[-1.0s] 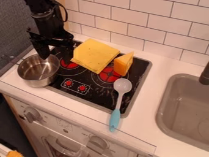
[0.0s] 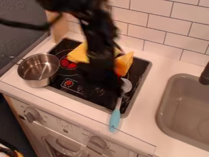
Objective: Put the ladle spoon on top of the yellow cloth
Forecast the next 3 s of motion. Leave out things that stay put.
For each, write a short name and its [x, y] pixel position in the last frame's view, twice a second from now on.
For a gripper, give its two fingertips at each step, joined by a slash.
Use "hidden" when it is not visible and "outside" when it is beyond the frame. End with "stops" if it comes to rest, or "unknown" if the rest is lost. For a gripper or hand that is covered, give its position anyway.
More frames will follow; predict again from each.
ladle spoon with blue handle: [119, 104] [119, 104] [117, 100] [110, 81] [94, 45] [87, 40] [87, 42]
black robot gripper: [86, 96]/[110, 105] [91, 109]/[114, 120] [95, 115]/[114, 125] [92, 101]/[103, 106] [78, 64]/[89, 68] [73, 59]/[83, 62] [73, 58]/[86, 62]

